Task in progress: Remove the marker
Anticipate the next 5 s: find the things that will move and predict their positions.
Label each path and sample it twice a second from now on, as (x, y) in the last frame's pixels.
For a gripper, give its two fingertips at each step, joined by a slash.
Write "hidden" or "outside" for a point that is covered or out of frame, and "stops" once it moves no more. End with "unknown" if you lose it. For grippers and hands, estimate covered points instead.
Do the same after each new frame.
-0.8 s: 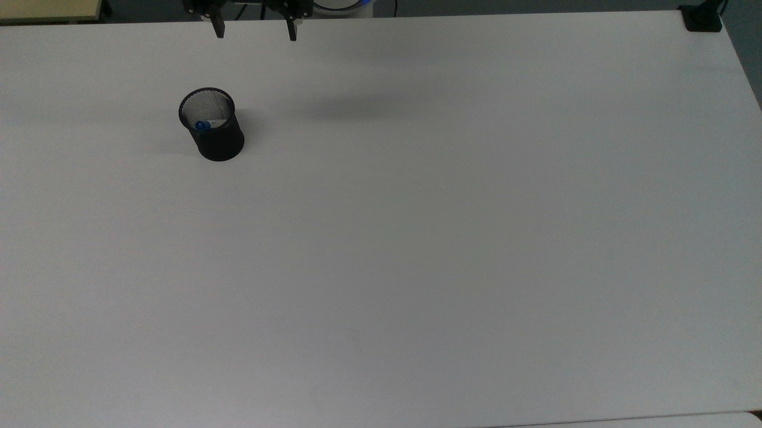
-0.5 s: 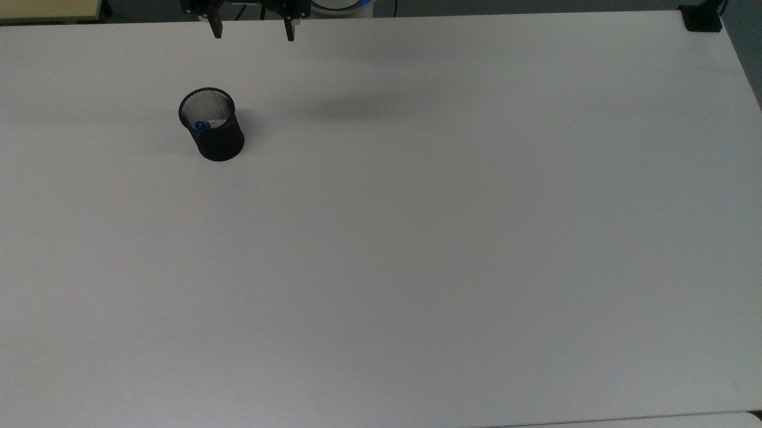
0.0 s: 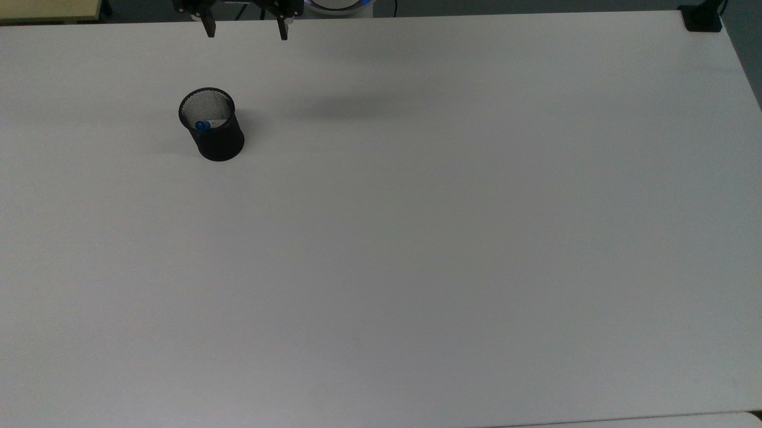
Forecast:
white marker with blue cap: (213, 130) (213, 130) (213, 130) (213, 130) (213, 130) (213, 130) (212, 130) (204, 111) (237, 93) (342, 125) hidden
gripper: (216, 32)/(282, 35) (217, 33)/(283, 35) (196, 53)/(256, 52) (176, 88)/(226, 85) (178, 111)/(212, 108) (189, 121)/(212, 118) (197, 124)/(207, 123) (186, 111)/(197, 110) (195, 72)/(208, 69) (333, 121)/(343, 118) (365, 141)/(375, 139)

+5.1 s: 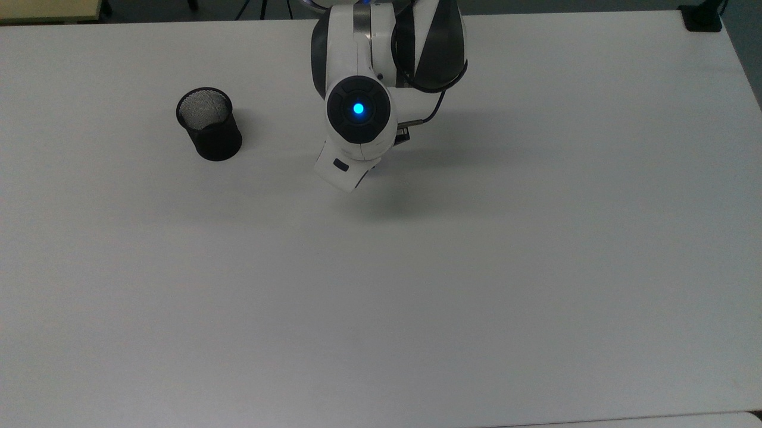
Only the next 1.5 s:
gripper: (364, 147)/(377, 144) (334, 157)/(381, 150) (227, 55)/(293, 57) (222, 39)/(288, 46)

